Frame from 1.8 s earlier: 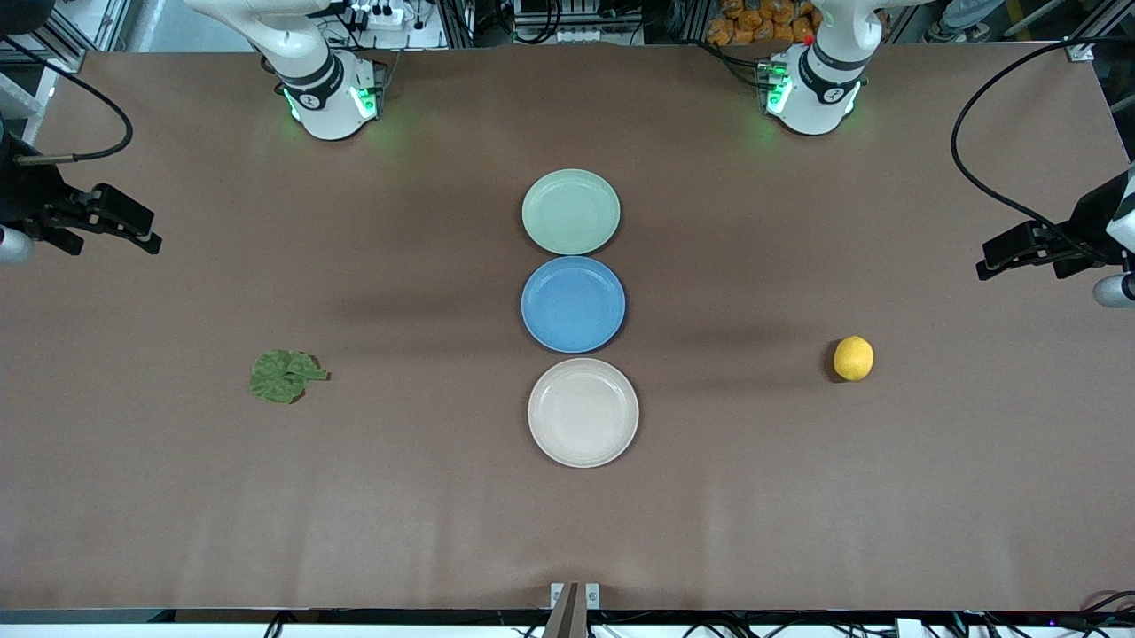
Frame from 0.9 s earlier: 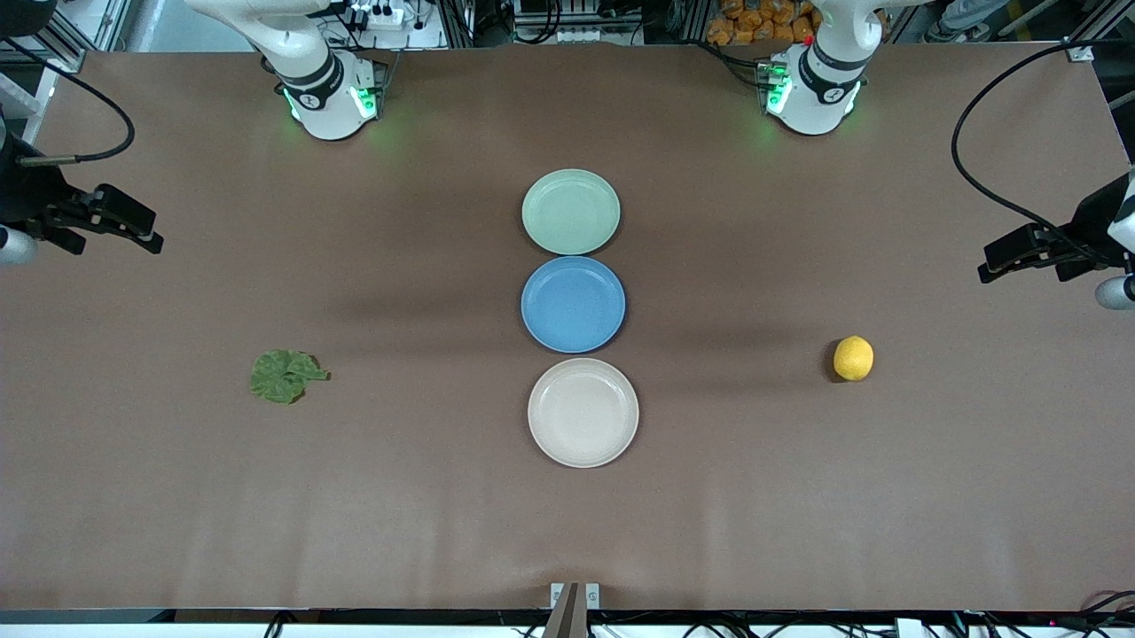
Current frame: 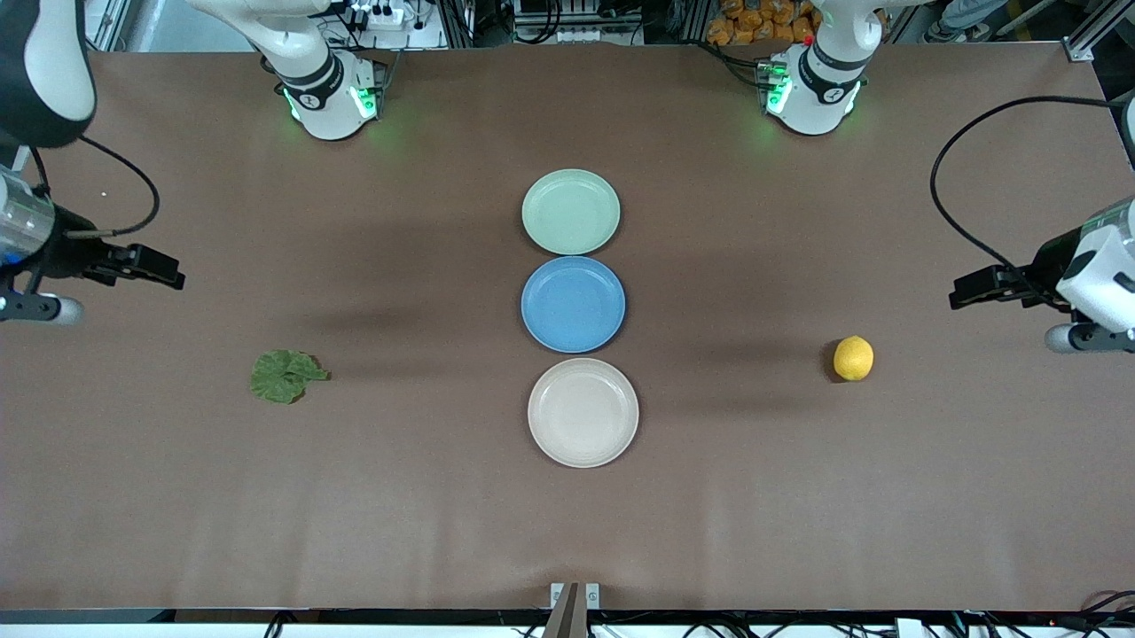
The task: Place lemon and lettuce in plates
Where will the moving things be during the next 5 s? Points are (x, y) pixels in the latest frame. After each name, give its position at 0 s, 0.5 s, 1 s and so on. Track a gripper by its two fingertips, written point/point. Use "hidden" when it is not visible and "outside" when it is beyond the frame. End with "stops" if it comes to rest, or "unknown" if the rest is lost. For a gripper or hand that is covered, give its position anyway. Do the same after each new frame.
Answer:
robot's left gripper: (954, 303)/(1019, 301) (929, 335)/(990, 332) (893, 354)/(949, 353) (869, 360)/(923, 360) (853, 360)/(903, 360) (842, 356)/(891, 356) (841, 355)/(888, 358) (831, 356)/(876, 359) (829, 356)/(874, 361) (830, 357)/(874, 361) (834, 359)/(863, 363)
robot's right gripper: (118, 279)/(180, 283) (145, 310)/(203, 314) (168, 336)/(221, 341) (195, 352)/(245, 357) (247, 364)/(295, 365) (251, 374)/(298, 367) (264, 374)/(310, 364) (261, 375)/(307, 365) (258, 375)/(304, 365) (256, 376)/(301, 366) (266, 375)/(300, 368)

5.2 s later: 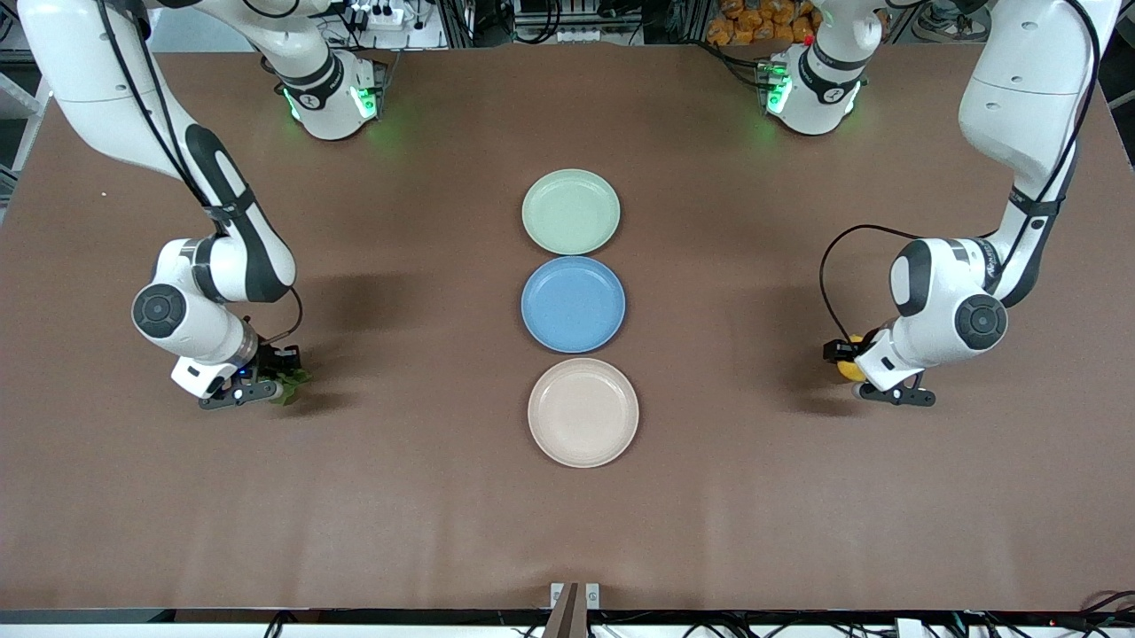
green lettuce leaf: (282, 379) (272, 379) (261, 366) (254, 342) (306, 333) (355, 323) (411, 298) (468, 273) (524, 249) (550, 225) (564, 213)
yellow lemon: (855, 360) (857, 366) (838, 375) (800, 386) (747, 378) (698, 376) (668, 386) (638, 396) (609, 406) (602, 406) (599, 406)
robot's left gripper: (833, 359)/(861, 363) (835, 363)/(864, 367) (825, 378)/(856, 381) (781, 388)/(813, 388) (723, 381)/(755, 378) (673, 384)/(704, 379) (634, 392)/(665, 388) (602, 399)/(632, 396) (586, 413)/(615, 410) (577, 415)/(605, 412) (576, 414)/(604, 411)
robot's right gripper: (274, 375)/(290, 371) (275, 373)/(277, 372) (246, 356)/(248, 355) (252, 328)/(254, 328) (310, 318)/(312, 318) (359, 307)/(361, 308) (423, 288)/(425, 288) (477, 272)/(479, 273) (522, 248)/(524, 249) (561, 207)/(562, 208) (566, 197)/(574, 201)

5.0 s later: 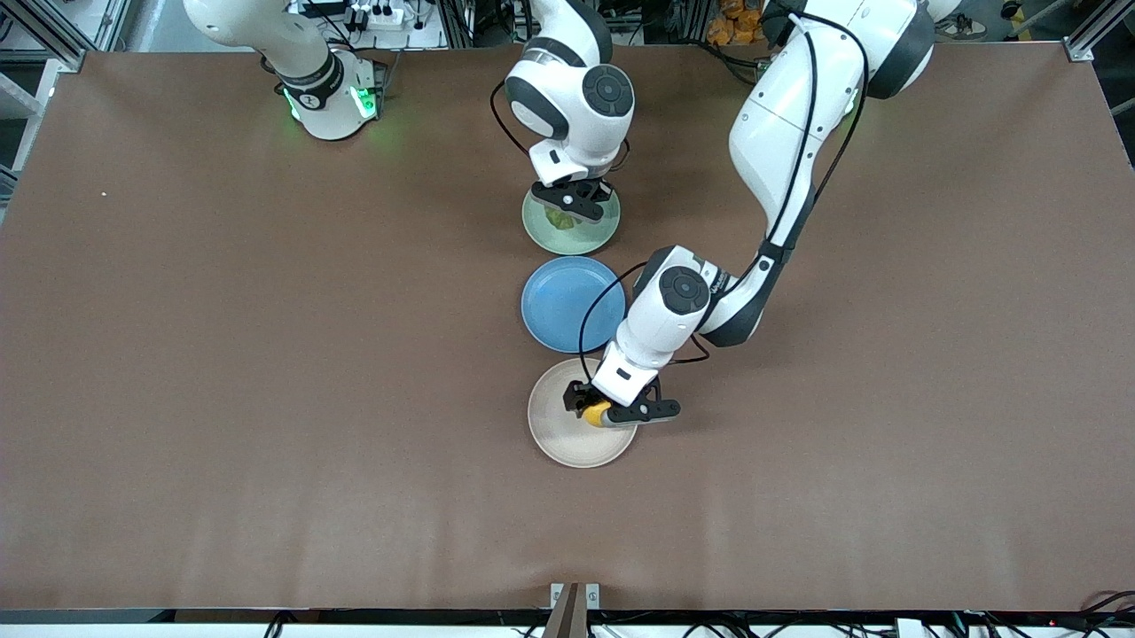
yellow lemon: (599, 406) (598, 409) (595, 412) (584, 420) stops
robot's left gripper: (576, 414)/(604, 411) (576, 415)/(604, 412) (573, 416)/(604, 413) (569, 416)/(609, 410) (571, 412)/(614, 405) (588, 404)/(633, 394) (622, 404)/(667, 390) (668, 404)/(714, 389) (722, 407)/(768, 394) (764, 403)/(811, 393) (794, 396)/(844, 387)
robot's right gripper: (567, 198)/(573, 200) (549, 204)/(586, 217) (504, 253)/(550, 265) (441, 302)/(490, 311) (368, 339)/(418, 347) (301, 359)/(350, 369) (252, 359)/(300, 369) (266, 337)/(313, 343) (255, 299)/(304, 302) (231, 290)/(282, 295) (208, 286)/(261, 290)

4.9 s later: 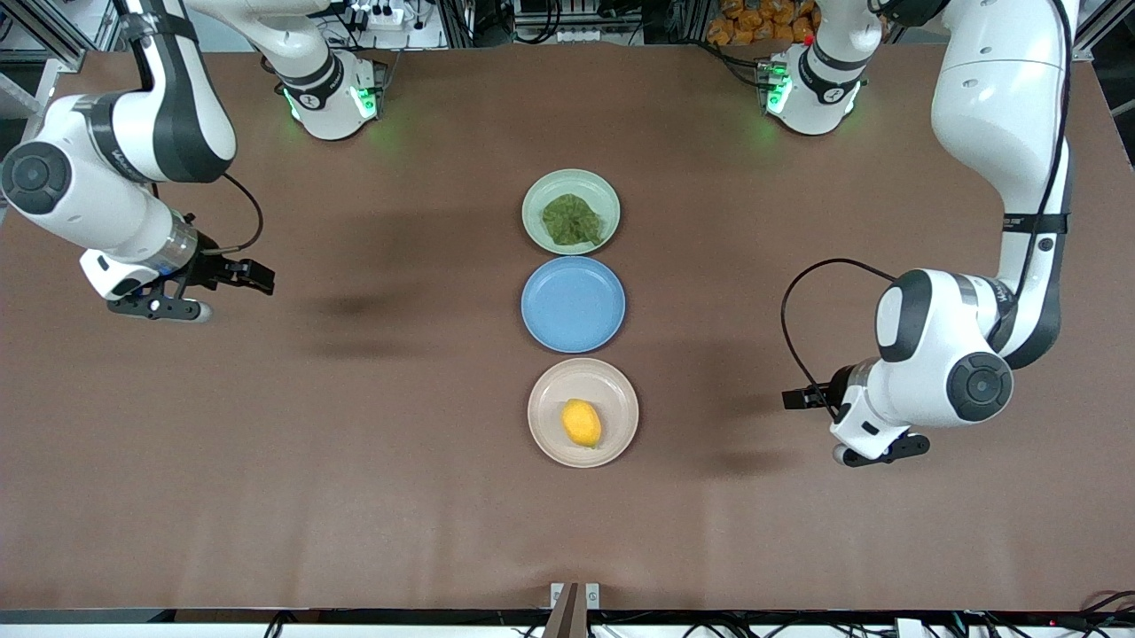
robot's left gripper: (790, 398)/(839, 389) (814, 396)/(865, 385) (832, 397)/(883, 387) (850, 366)/(905, 359) (891, 318)/(949, 311) (915, 282)/(977, 275) (941, 224)/(1009, 218) (945, 215)/(1014, 209) (956, 219)/(1028, 212) (955, 228)/(1030, 225) (949, 240)/(1023, 237)
robot's right gripper: (217, 285)/(268, 289) (172, 275)/(230, 279) (101, 241)/(170, 244) (79, 232)/(152, 233) stops

